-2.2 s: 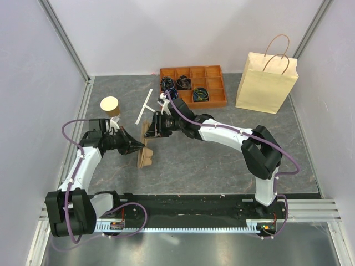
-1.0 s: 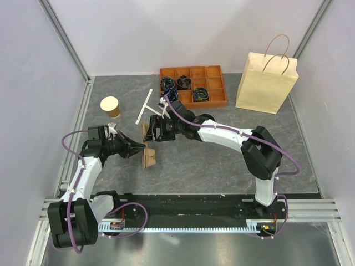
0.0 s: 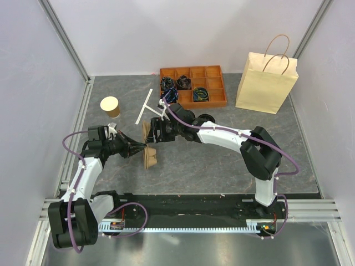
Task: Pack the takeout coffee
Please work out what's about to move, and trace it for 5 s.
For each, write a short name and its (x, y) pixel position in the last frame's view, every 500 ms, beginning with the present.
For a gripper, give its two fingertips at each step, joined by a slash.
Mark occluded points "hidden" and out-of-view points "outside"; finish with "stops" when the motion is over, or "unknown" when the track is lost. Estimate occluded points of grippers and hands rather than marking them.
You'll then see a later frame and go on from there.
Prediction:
brown pulp cup carrier: (149, 145) (148, 146) (146, 147) (152, 148) (156, 148) (161, 149) stops
brown pulp cup carrier: (147, 145) (146, 146) (144, 147) (143, 142) (129, 134) (106, 136) (100, 135) stops
robot's left gripper: (146, 146)/(146, 146) (145, 146)/(145, 146) (144, 148)/(144, 148) (142, 144)/(142, 144) (129, 135)/(129, 135) (104, 145)/(104, 145) (97, 140)/(97, 140) (95, 138)/(105, 144) (111, 121)/(123, 130) (117, 120)/(130, 127) (119, 121)/(132, 128)
robot's right gripper: (147, 142)/(158, 140) (147, 142)/(157, 140) (147, 143)/(156, 141) (154, 145)/(163, 143) (158, 142)/(169, 139) (156, 143)/(167, 138) (162, 139)/(173, 132) (176, 128)/(186, 119) (289, 53)/(306, 56) (313, 60)/(325, 69) (294, 67)/(307, 71)

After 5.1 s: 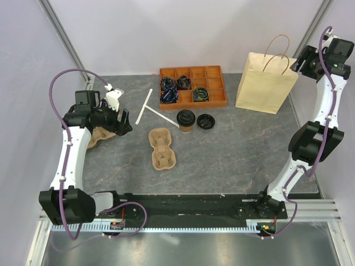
brown pulp cup carrier: (162, 149) (162, 149) (162, 149) (162, 149) (162, 149) (162, 149) (162, 150) (161, 152) (160, 155) (160, 148) (159, 130)
paper bag with handles: (266, 83) (266, 82) (278, 83) (268, 110) (247, 144) (235, 152) (231, 151) (229, 153) (229, 153) (228, 152) (227, 150)
robot's left gripper: (119, 122)/(132, 128) (119, 123)/(132, 130) (123, 120)/(136, 129) (132, 121)/(143, 131) (143, 133)/(151, 140) (149, 128)/(155, 136) (155, 131)/(157, 135) (156, 131)/(156, 131) (153, 136)/(154, 139) (154, 140)/(155, 141) (151, 103)/(151, 103)
robot's right gripper: (292, 68)/(305, 72) (296, 72)/(297, 72) (303, 60)/(303, 60) (280, 87)/(280, 87) (252, 118)/(252, 118) (246, 121)/(246, 121) (243, 121)/(243, 121) (240, 124)/(240, 124) stops

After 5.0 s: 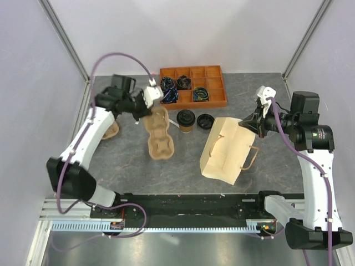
brown pulp cup carrier: (159, 133) (165, 100) (224, 118) (228, 122) (229, 125) (229, 129) (226, 134) (222, 139) (221, 142) (216, 140) (219, 142)
paper bag with handles: (227, 150) (227, 150) (225, 146) (224, 148) (223, 149) (219, 149) (217, 147) (215, 145) (214, 146) (207, 146) (207, 151)
robot's left gripper: (153, 114)/(153, 114) (150, 68)/(150, 68) (213, 86)/(213, 86) (212, 68)/(212, 68) (221, 92)/(221, 92) (227, 104)/(227, 104) (221, 125)/(221, 125) (217, 121)/(217, 121) (217, 120)/(217, 120) (210, 119)/(210, 119) (216, 120)/(216, 120)
robot's right gripper: (239, 123)/(239, 123) (239, 122)/(239, 122) (233, 118)/(233, 118) (230, 117)/(230, 117) (227, 117)/(227, 117) (226, 116)/(226, 116) (225, 120)/(225, 120) (221, 121)/(221, 121) (219, 123)/(219, 123) (216, 123)/(216, 123) (214, 124)/(214, 124)

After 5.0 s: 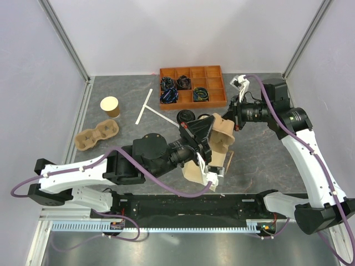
brown pulp cup carrier: (219, 141) (214, 151) (205, 160) (202, 164) (198, 166) (196, 167) (192, 167) (191, 167) (189, 167) (187, 167) (191, 173)
paper bag with handles: (207, 151) (204, 153) (203, 156) (199, 159) (196, 163) (194, 166) (191, 165) (190, 163) (189, 163) (187, 163) (189, 172)
robot's left gripper: (216, 120)/(216, 120) (210, 133)/(210, 133) (201, 146)/(201, 146) (198, 146)/(198, 146) (198, 150)/(198, 150) (198, 150)/(198, 150) (195, 150)/(195, 150) (196, 146)/(196, 151) (198, 140)/(197, 151) (198, 142)/(197, 153) (198, 137)/(198, 155)
robot's right gripper: (215, 124)/(215, 124) (213, 127)/(213, 127) (211, 130)/(211, 130) (210, 135)/(210, 135) (208, 138)/(208, 138) (205, 140)/(205, 140) (204, 141)/(204, 141) stops

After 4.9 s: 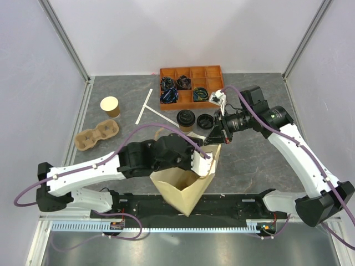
brown pulp cup carrier: (190, 173) (196, 174) (202, 175) (206, 175) (207, 175) (207, 175) (207, 175) (206, 170) (206, 156) (216, 152) (224, 149)
paper bag with handles: (187, 173) (194, 170) (201, 169) (206, 169) (208, 170) (208, 170) (208, 171) (209, 166) (212, 160) (219, 155) (224, 152)
robot's left gripper: (197, 140)/(197, 156) (197, 132)/(199, 153) (174, 107)/(184, 127) (148, 98)/(163, 110) (155, 115)/(167, 125) (152, 122)/(163, 129) (152, 125)/(163, 130) (149, 116)/(162, 121) (147, 112)/(161, 119) (155, 115)/(168, 125) (170, 114)/(182, 125)
robot's right gripper: (204, 143)/(204, 143) (205, 139)/(205, 139) (211, 139)/(211, 139) (218, 143)/(225, 136) (219, 138)/(224, 116) (204, 148)/(197, 129) (201, 153)/(196, 144) (206, 141)/(206, 141) (224, 143)/(224, 143) (235, 134)/(235, 134) (238, 141)/(238, 141)

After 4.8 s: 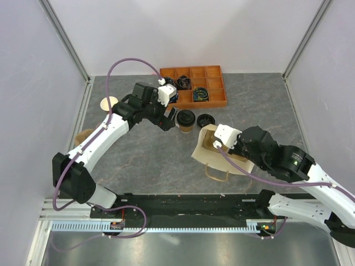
brown pulp cup carrier: (223, 149) (225, 149) (227, 148) (227, 148) (227, 148) (227, 148) (227, 147) (226, 148) (224, 149) (220, 151) (215, 153)
coffee cup with black lid: (186, 121) (186, 121) (186, 121) (186, 121) (186, 121) (186, 121) (186, 121) (184, 120) (182, 122) (182, 131) (190, 142)
robot's left gripper: (162, 114)/(175, 125) (176, 108)/(188, 120) (179, 109)/(191, 120) (180, 111)/(192, 123) (182, 112)/(192, 123) (183, 113)/(191, 122) (183, 112)/(191, 123) (182, 113)/(190, 123) (170, 108)/(179, 119) (163, 115)/(170, 131) (187, 135)/(188, 156)
robot's right gripper: (237, 137)/(237, 137) (239, 142)/(239, 142) (238, 145)/(238, 145) (238, 145)/(238, 145) (238, 145)/(238, 145) (237, 146)/(237, 146) (237, 146)/(237, 146) (236, 147)/(236, 147) (232, 147)/(232, 147) (229, 147)/(229, 147) (226, 146)/(226, 146)

